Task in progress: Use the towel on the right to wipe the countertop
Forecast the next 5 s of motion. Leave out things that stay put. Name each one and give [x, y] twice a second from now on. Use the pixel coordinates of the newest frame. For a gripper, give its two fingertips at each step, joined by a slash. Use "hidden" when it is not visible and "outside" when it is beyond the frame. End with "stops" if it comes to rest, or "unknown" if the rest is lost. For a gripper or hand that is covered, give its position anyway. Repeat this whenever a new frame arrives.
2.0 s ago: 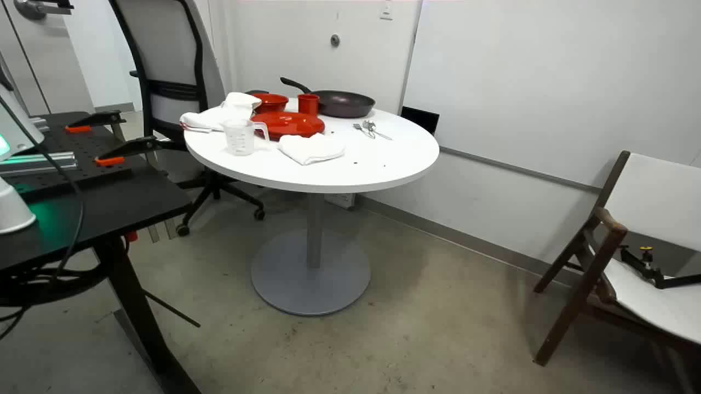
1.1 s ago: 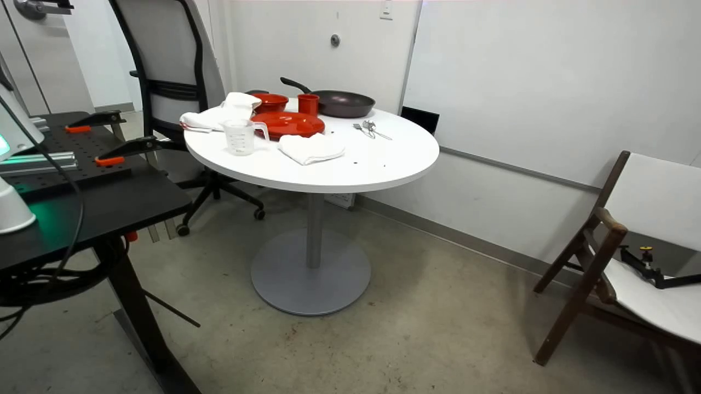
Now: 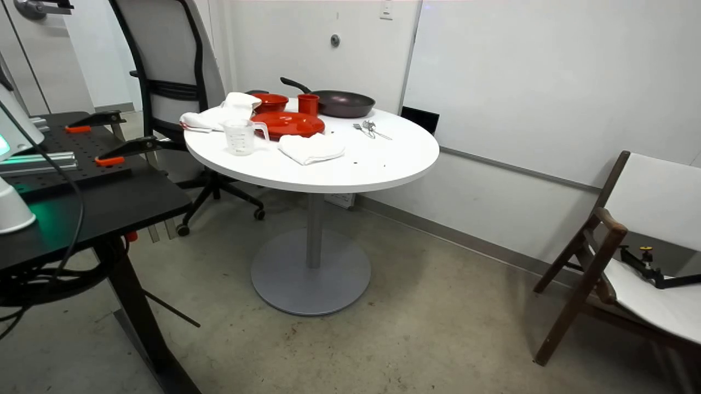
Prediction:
gripper: outside outside [200, 6]/outside [225, 22]/[222, 15] [237, 19]/[234, 11] [236, 19]/[233, 11] [221, 34]/[214, 27] [235, 63]/[226, 58] [263, 90]/[256, 86] [288, 102]/[283, 97] [298, 116]/[295, 110]

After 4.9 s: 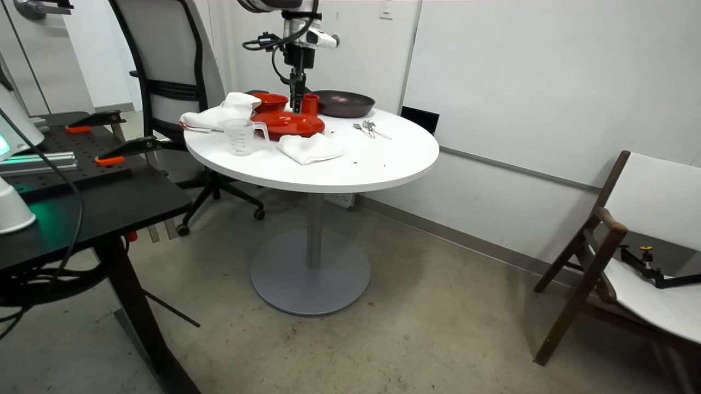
gripper: [296, 114]/[293, 108] [309, 128]/[307, 122] [310, 143]/[309, 137] [306, 154]/[306, 148] [306, 152]/[306, 147] [313, 148]/[313, 142] [315, 148]/[314, 142] [308, 154]/[309, 148] [306, 156]/[307, 150] [305, 156]/[305, 154] [302, 156]/[302, 156]

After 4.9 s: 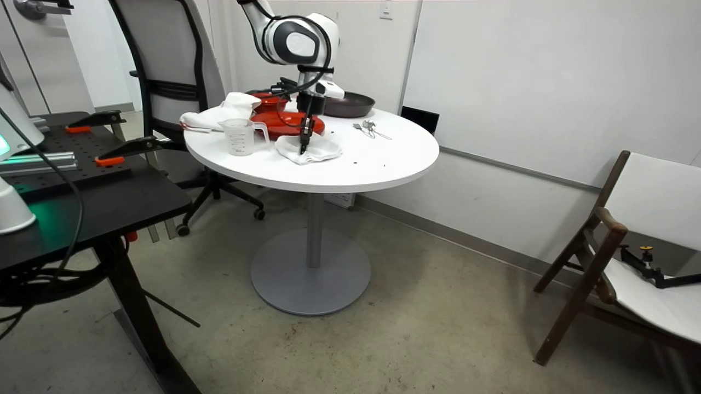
folded white towel: [308, 148] [303, 153] [303, 157] [304, 161] [306, 165] [307, 164] [312, 158] [318, 152] [322, 146] [326, 145] [329, 145]
gripper: [303, 156]/[303, 156] [296, 161]/[296, 161] [286, 168]/[286, 167] [285, 170]/[286, 169] [297, 170]/[297, 169] [298, 170]/[298, 169] [305, 162]/[306, 161] [312, 153]/[312, 153] [319, 145]/[319, 145] [322, 144]/[322, 143] [329, 144]/[329, 143]

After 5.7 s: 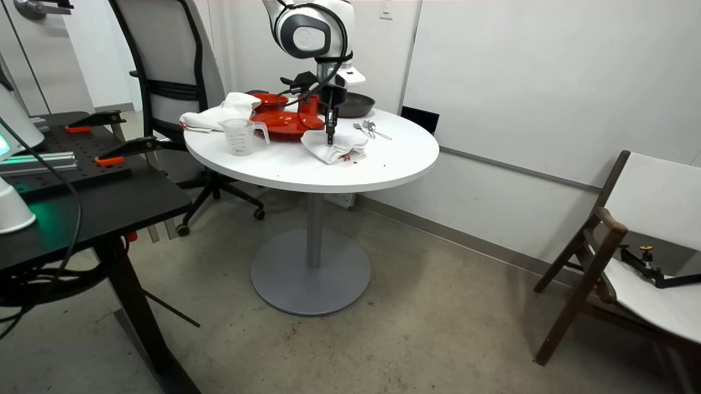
folded white towel: [334, 147] [332, 151] [327, 152] [319, 151] [292, 154] [279, 155] [276, 156] [276, 156] [279, 156] [291, 153] [303, 149]
gripper: [330, 144]/[330, 144] [328, 152]/[328, 151] [320, 159]/[320, 158] [312, 159]/[312, 158] [282, 161]/[283, 161] [268, 162]/[269, 162] [267, 163]/[268, 162] [268, 164]/[268, 163] [270, 163]/[270, 162] [285, 153]/[286, 153] [298, 148]/[298, 147]

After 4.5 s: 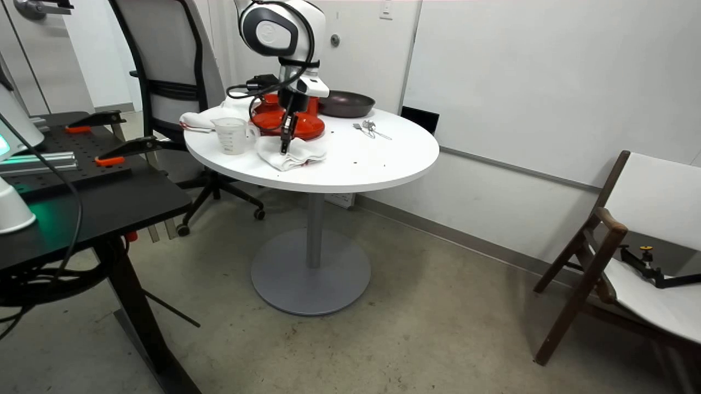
folded white towel: [290, 153] [302, 149] [315, 147] [327, 144] [338, 142] [340, 143] [335, 145] [323, 148] [319, 155] [321, 161] [321, 162]
gripper: [284, 154]/[285, 153] [297, 148]/[297, 147] [313, 146]/[313, 145] [323, 145]/[323, 144] [335, 146]/[335, 145] [338, 147]/[338, 147] [331, 153]/[331, 152] [317, 155]/[317, 154] [312, 157]/[312, 156] [319, 161]/[319, 160] [316, 162]/[316, 162]

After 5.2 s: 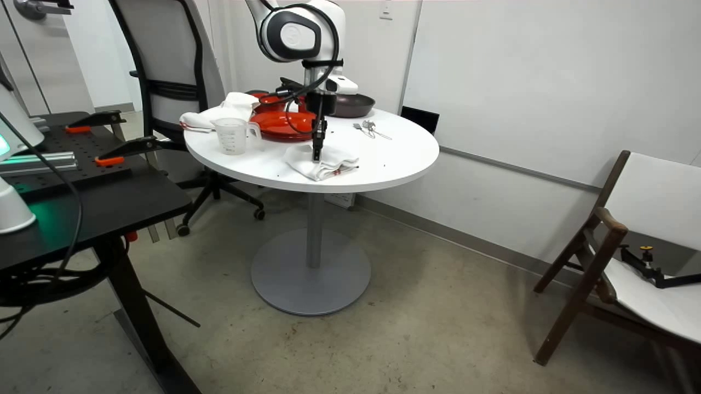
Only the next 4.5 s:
folded white towel: [321, 163] [323, 163] [323, 163] [322, 160] [319, 153] [312, 150] [305, 151] [301, 153] [316, 155] [324, 156]
gripper: [317, 161]/[317, 161] [318, 159]/[318, 159] [319, 160]/[319, 159] [319, 158]/[319, 157] [316, 150]/[316, 149] [309, 148]/[309, 147] [297, 154]/[297, 153] [299, 159]/[299, 158] [316, 156]/[316, 155] [313, 150]/[314, 149]

